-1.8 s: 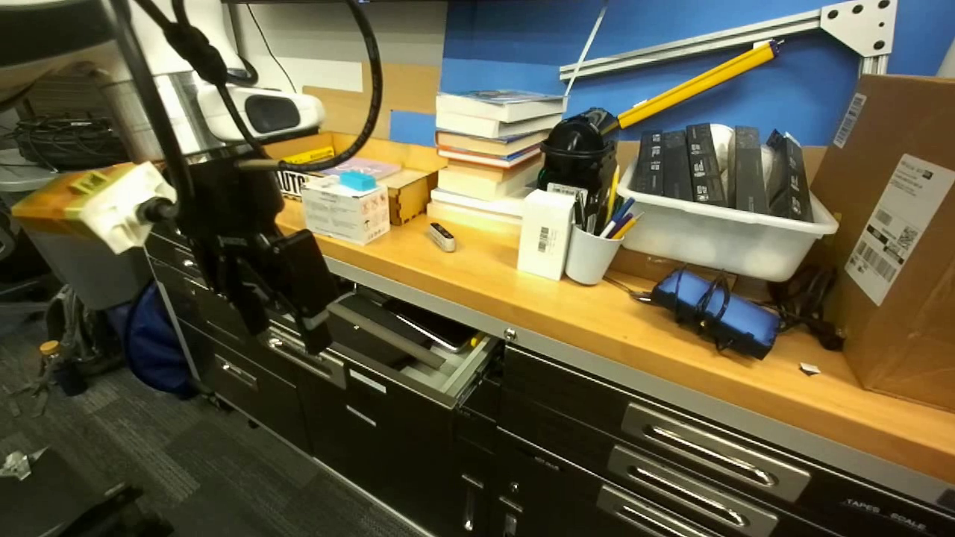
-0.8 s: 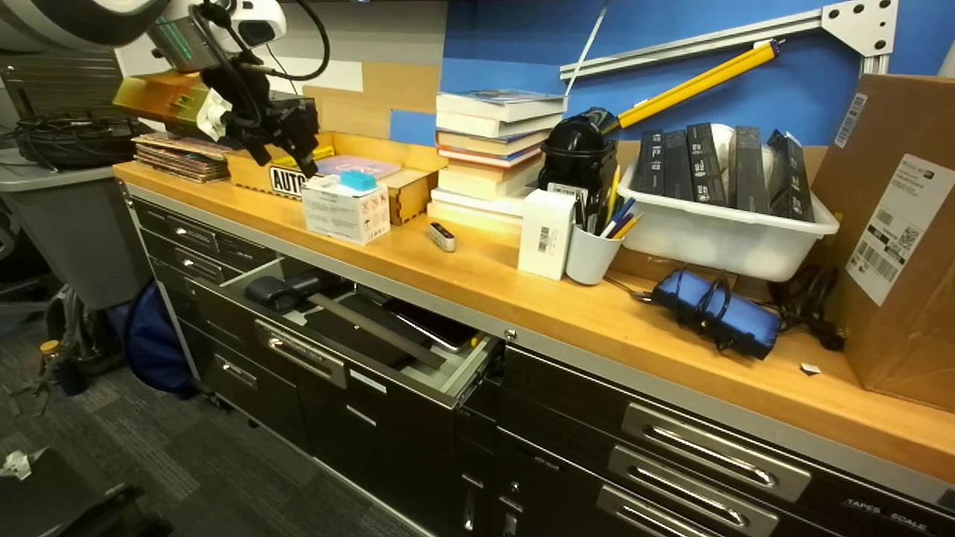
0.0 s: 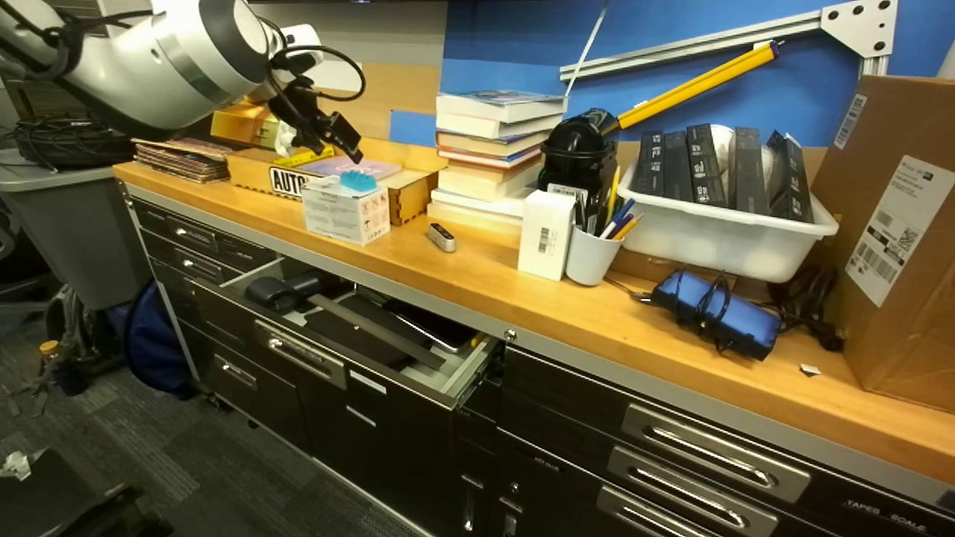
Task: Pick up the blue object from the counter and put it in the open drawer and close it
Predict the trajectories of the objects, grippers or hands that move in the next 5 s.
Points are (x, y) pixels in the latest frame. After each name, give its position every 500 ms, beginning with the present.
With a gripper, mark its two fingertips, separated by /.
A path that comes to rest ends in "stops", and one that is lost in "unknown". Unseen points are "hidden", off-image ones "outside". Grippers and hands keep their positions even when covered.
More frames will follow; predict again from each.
blue toy block: (357, 180) (358, 182) (364, 180) (372, 179) (372, 179) (373, 181) (370, 183) (346, 200) (334, 239) (325, 277) (338, 299)
gripper: (358, 159)/(322, 151) (369, 170)/(336, 167) (378, 175)/(346, 174) (382, 172)/(352, 171) (388, 172)/(358, 170) (391, 178)/(367, 176) (387, 182)/(366, 178) (367, 202)/(343, 197) (349, 234)/(323, 230) (345, 278)/(320, 273) (356, 297)/(334, 291)

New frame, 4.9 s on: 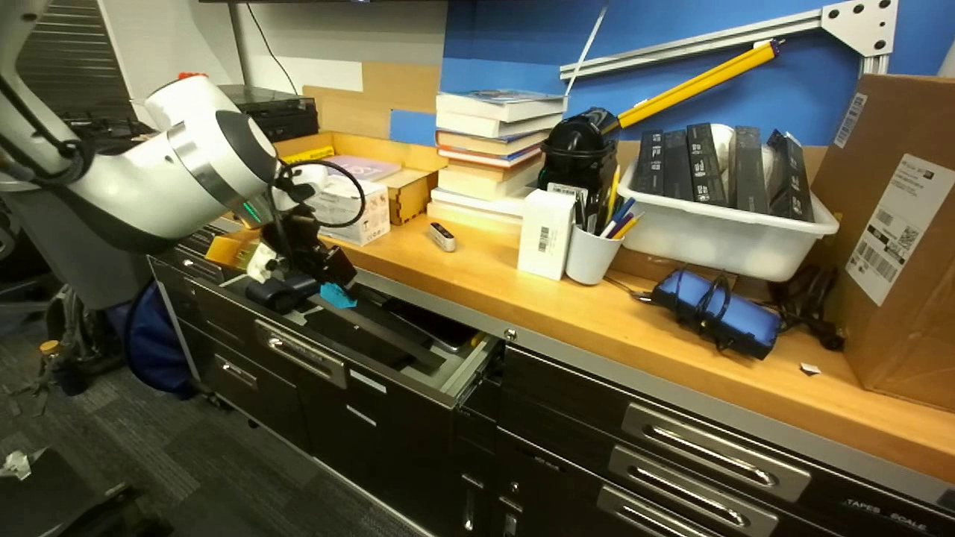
blue toy block: (337, 295) (346, 319) (346, 321) (343, 322) (343, 322) (343, 322) (360, 310) hidden hidden hidden hidden
black drawer with silver handle: (354, 339) (354, 339) (353, 339) (351, 342) (351, 342) (351, 342) (365, 336) (378, 327) (383, 321) stops
gripper: (355, 295)/(332, 289) (362, 301)/(335, 292) (348, 317)/(317, 308) (312, 352)/(271, 337) (319, 361)/(273, 346) (320, 393)/(280, 375) (339, 377)/(307, 361) (361, 341)/(334, 328) (370, 328)/(346, 316) (365, 329)/(341, 318) (336, 297)/(304, 282)

